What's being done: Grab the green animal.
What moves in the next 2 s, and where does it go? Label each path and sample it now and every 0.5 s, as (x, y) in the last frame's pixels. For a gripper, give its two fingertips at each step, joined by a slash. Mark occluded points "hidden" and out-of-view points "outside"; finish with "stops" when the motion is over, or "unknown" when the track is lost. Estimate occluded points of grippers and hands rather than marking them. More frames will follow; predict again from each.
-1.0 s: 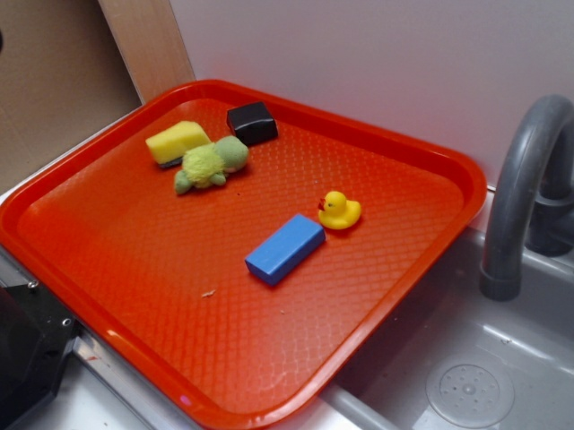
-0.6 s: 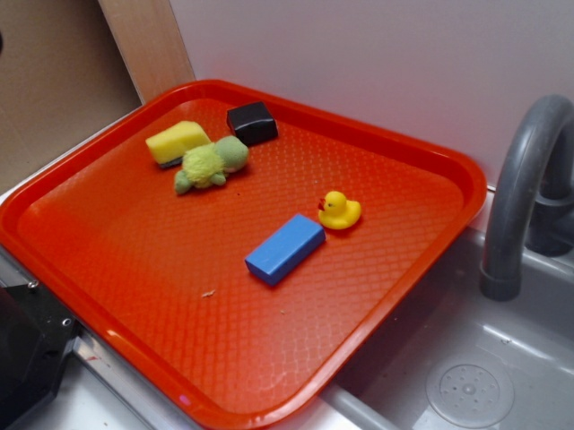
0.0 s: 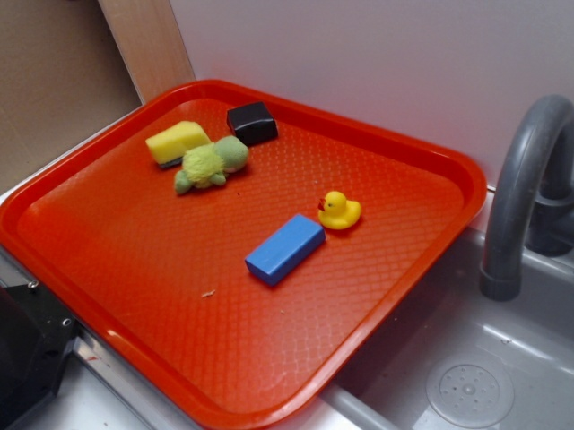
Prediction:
green plush turtle: (211, 164) (210, 164) (208, 165) (201, 159) (173, 137)
yellow sponge: (178, 144) (178, 144) (177, 145) (177, 148) (162, 160)
black robot gripper: outside (171, 79)/(142, 51) (216, 185)/(187, 152) (209, 196)/(188, 163) (184, 170)/(162, 140)

